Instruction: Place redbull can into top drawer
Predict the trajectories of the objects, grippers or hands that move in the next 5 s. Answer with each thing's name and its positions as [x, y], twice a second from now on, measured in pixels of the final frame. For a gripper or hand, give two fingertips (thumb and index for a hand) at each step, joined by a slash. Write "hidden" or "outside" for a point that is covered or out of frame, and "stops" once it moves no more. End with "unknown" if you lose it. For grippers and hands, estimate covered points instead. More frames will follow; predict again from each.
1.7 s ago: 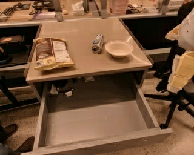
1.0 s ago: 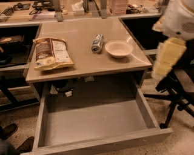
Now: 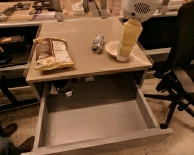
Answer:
robot gripper: [122, 60]/[121, 16] [114, 55]/[114, 16] [106, 50]/[108, 15] [99, 46]/[102, 15] [95, 43]/[97, 15] [92, 42]/[94, 17] [90, 44]/[95, 21] [89, 47]/[97, 25] [88, 47]/[99, 28] [89, 49]/[100, 30] [89, 50]/[101, 33]
human hand: outside outside outside outside outside outside outside [1, 100]/[0, 103] [3, 102]/[1, 107] [5, 103]/[1, 107] [6, 104]/[2, 108]

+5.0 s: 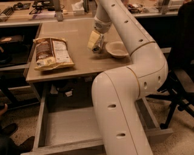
silver and blue Red Bull can: [98, 44] [98, 44] [98, 44] [98, 44] [98, 45] [96, 43] [95, 42] [93, 39] [91, 33] [92, 29] [96, 29]
robot gripper: [89, 50]/[101, 33] [89, 51]/[102, 35] [89, 52]/[104, 36] [90, 53]/[104, 38] [91, 54]/[104, 40] [93, 53]/[103, 41] [94, 52]/[101, 43] [95, 49]/[100, 42] [95, 43]/[99, 36] [97, 40]/[101, 32] [101, 40]/[105, 32]
human hand: [6, 104]/[2, 108] [7, 106]/[2, 110] [7, 107]/[2, 111] [5, 109]/[2, 113] [1, 113]/[0, 116] outside outside outside outside outside outside

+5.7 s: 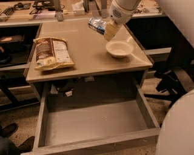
silver and blue Red Bull can: [101, 28] [101, 30] [102, 33] [102, 42] [98, 56] [91, 74] [88, 82] [82, 93] [79, 101] [77, 106] [78, 109]
robot gripper: [107, 41]/[111, 31] [107, 44]/[111, 35] [108, 48]/[112, 38] [109, 58]/[113, 47] [105, 72]/[109, 60] [98, 90]/[102, 79] [95, 98]/[100, 87] [88, 110]/[93, 98] [84, 117]/[90, 105] [83, 123]/[88, 112] [82, 126]/[87, 115]

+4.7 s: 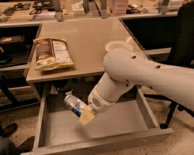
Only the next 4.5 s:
silver and blue Red Bull can: [77, 108] [78, 110] [80, 112] [82, 112] [85, 112] [87, 112] [88, 113] [88, 113] [87, 114] [88, 116]
robot gripper: [82, 125]/[88, 114] [81, 127]/[87, 116] [82, 127]/[88, 117] [83, 127]/[89, 117] [85, 127]/[92, 117] [87, 125]/[94, 116] [88, 126]/[95, 117] [88, 126]/[94, 117] [87, 127]/[95, 116] [80, 127]/[98, 110]

